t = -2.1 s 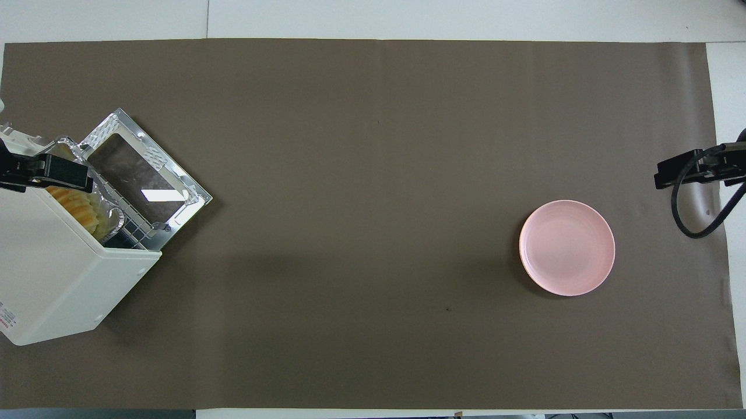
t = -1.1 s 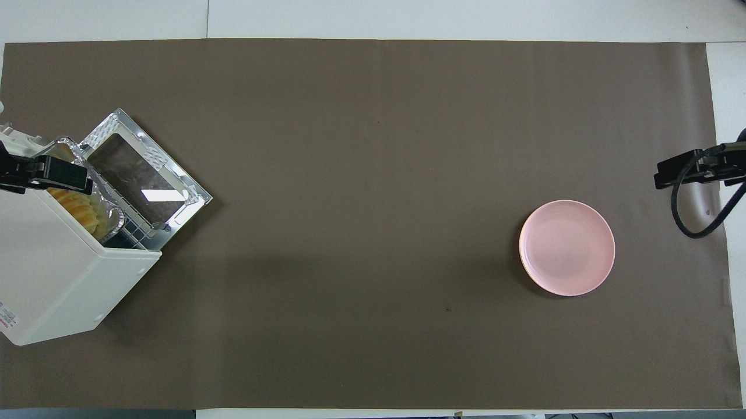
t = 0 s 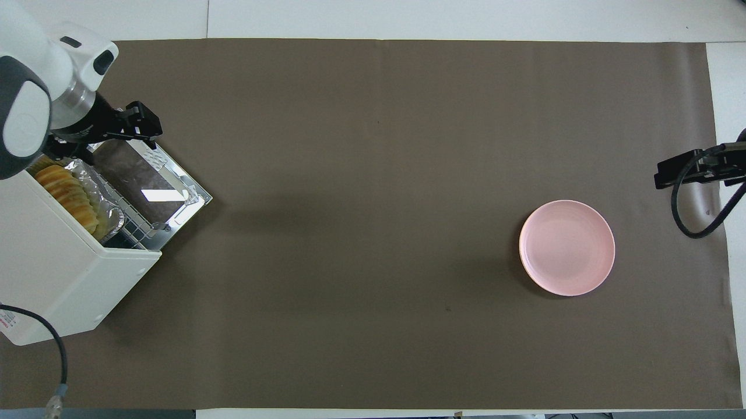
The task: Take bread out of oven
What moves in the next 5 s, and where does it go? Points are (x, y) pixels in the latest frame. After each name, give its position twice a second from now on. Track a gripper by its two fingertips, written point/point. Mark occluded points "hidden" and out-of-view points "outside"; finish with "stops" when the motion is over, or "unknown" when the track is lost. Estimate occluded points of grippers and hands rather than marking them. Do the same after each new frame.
aluminium foil tray: (76, 196) (76, 196) (76, 196) (76, 196) (76, 196) (76, 196) (76, 196) (76, 196) (79, 193) (84, 189) (90, 184)
golden ridged bread roll: (69, 199) (69, 199) (69, 199) (69, 199) (69, 199) (69, 199) (69, 199) (69, 199) (71, 198) (77, 196) (84, 189)
robot's left gripper: (163, 141)/(108, 156) (153, 144)/(100, 156) (142, 147)/(93, 162) (131, 149)/(82, 166) (131, 159)/(84, 178) (133, 160)/(87, 180) (133, 164)/(89, 184) (133, 169)/(92, 187) (126, 179)/(103, 189) (116, 185)/(115, 185) (130, 166)/(129, 166)

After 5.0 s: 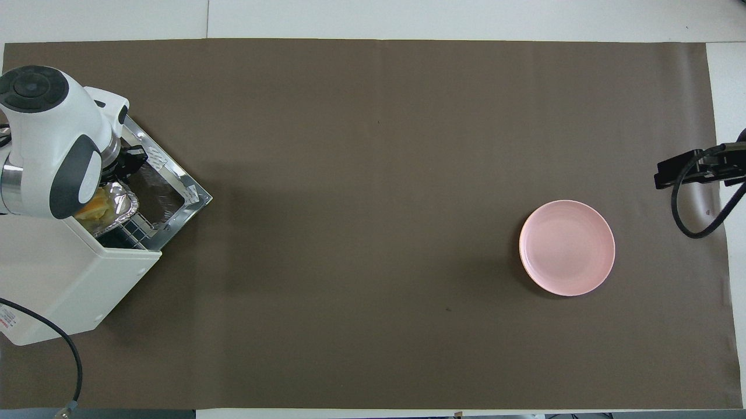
aluminium foil tray: (89, 184) (132, 172) (253, 172) (322, 172) (357, 194) (361, 202) (368, 207) (373, 212) stops
golden ridged bread roll: (83, 190) (128, 166) hidden (331, 166) (354, 190) (357, 198) (365, 201) (369, 206) (368, 205) hidden (367, 205)
robot's left gripper: (128, 167)/(127, 167) (201, 155)/(200, 155) (277, 160)/(277, 160) (350, 180)/(349, 180) (386, 203)/(385, 204) (383, 205)/(383, 205) (401, 219)/(400, 220) (403, 212)/(394, 213) (417, 203)/(376, 205) (405, 178)/(363, 186) (365, 148)/(320, 160)

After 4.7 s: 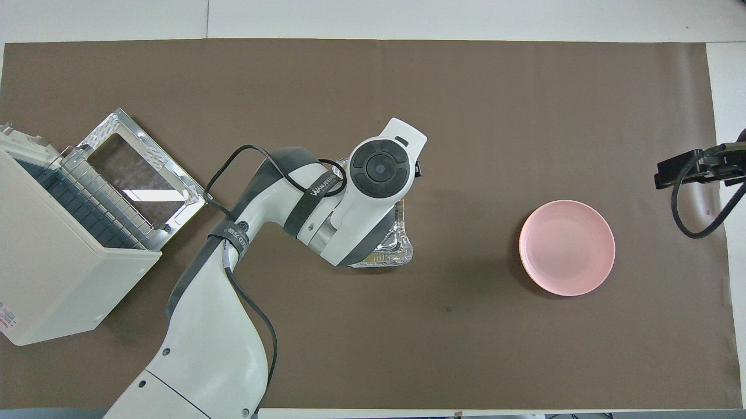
robot's left gripper: (399, 171)/(357, 181) (333, 144)/(284, 154) (221, 141)/(164, 149) (112, 166)/(48, 168) (100, 174)/(37, 171) (90, 178)/(28, 171) (93, 173)/(30, 168) (99, 172)/(36, 168) (97, 172)/(33, 168) stops
robot's right gripper: (725, 178)/(660, 181) (725, 178)/(660, 181) (725, 178)/(660, 181) (725, 178)/(660, 181) (725, 178)/(660, 181) (730, 178)/(665, 181) (690, 166)/(630, 170) (576, 174)/(524, 183) (481, 186)/(434, 191) (433, 204)/(390, 207) (426, 206)/(384, 206)

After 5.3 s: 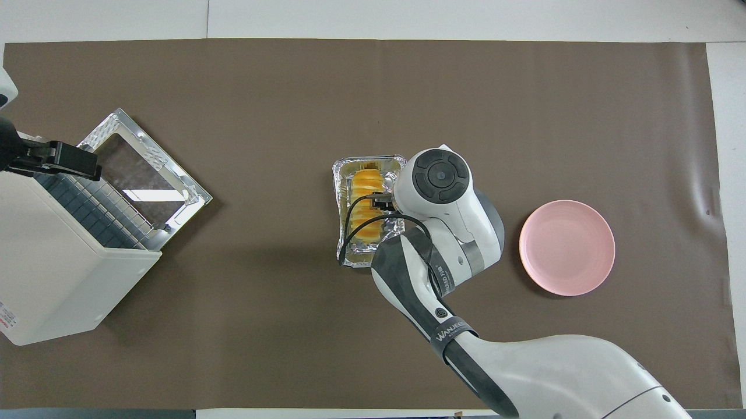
aluminium foil tray: (373, 212) (373, 212) (373, 204) (453, 151) (522, 129) (573, 129) (563, 139) (557, 148) stops
golden ridged bread roll: (367, 205) (367, 205) (370, 197) (445, 146) (509, 124) (559, 125) (549, 135) (544, 145) stops
robot's right gripper: (424, 208)/(386, 207) (410, 213)/(393, 211) (403, 206)/(402, 206) (482, 157)/(481, 157) (592, 132)/(592, 132) (596, 133)/(595, 133) (583, 146)/(582, 146) (587, 149)/(577, 148) (589, 136)/(550, 135) (577, 147)/(538, 145) (567, 156)/(533, 155)

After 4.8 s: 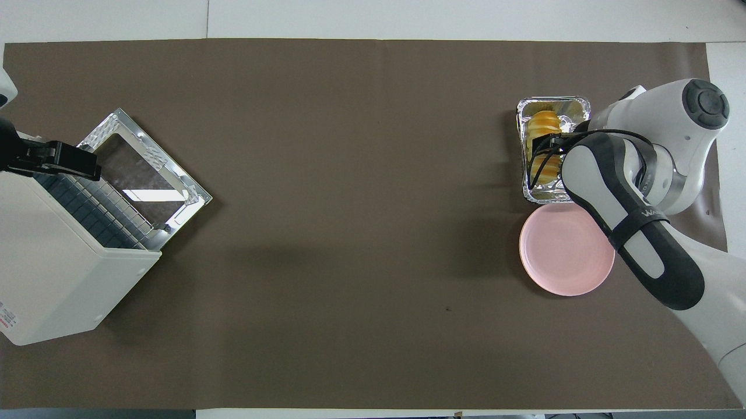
golden ridged bread roll: (543, 147) (543, 147) (547, 148) (561, 151) (578, 193) (573, 239) (570, 247) (565, 240) stops
robot's right gripper: (573, 154)/(535, 152) (555, 156)/(538, 156) (554, 158)/(544, 158) (582, 156)/(571, 155) (595, 215)/(584, 214) (582, 255)/(572, 254) (579, 257)/(569, 257) (574, 249)/(564, 249) (583, 245)/(550, 245) (613, 209)/(567, 211) (694, 182)/(634, 188)

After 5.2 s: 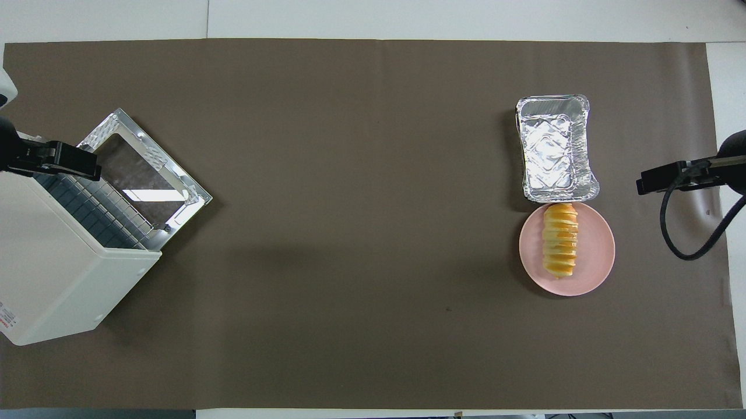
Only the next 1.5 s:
robot's right gripper: (711, 175)/(649, 180) outside/(690, 159) outside/(693, 173) outside/(695, 177)

